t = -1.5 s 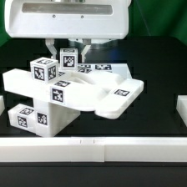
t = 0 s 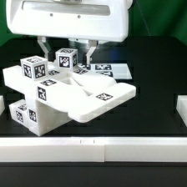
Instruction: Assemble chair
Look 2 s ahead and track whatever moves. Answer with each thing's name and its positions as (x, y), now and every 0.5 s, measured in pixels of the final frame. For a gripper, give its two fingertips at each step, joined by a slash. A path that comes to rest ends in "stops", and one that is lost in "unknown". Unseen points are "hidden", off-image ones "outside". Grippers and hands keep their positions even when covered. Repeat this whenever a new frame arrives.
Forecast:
gripper: (54, 61)/(83, 64) (61, 62)/(75, 63) (62, 62)/(75, 64) (65, 61)/(75, 65) (59, 60)/(83, 67)

